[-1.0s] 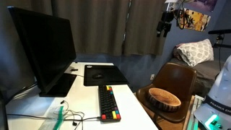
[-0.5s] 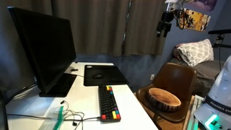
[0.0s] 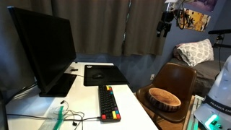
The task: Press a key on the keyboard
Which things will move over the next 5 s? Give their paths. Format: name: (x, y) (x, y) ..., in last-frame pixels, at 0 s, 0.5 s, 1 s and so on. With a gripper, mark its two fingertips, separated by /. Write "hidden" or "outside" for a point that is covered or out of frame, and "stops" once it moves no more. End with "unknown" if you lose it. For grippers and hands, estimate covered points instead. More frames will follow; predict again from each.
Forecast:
gripper: (165, 37)/(159, 37) (160, 37)/(155, 37) (150, 41)/(147, 41) (145, 47)/(145, 47) (145, 46)/(145, 46) (142, 51)/(143, 52) (132, 66)/(132, 68) (126, 80)/(126, 80) (124, 87)/(124, 87) (124, 88)/(124, 88) (121, 88)/(121, 88)

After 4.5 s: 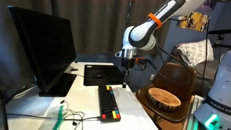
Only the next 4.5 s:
gripper: (124, 88)/(124, 88) (121, 88)/(121, 88) (117, 89)/(117, 89) (115, 91)/(115, 91) (115, 92)/(115, 92) (114, 92)/(114, 92) (113, 92)/(113, 92) (113, 92)/(113, 92) (113, 83)/(113, 83) (122, 73)/(122, 75)

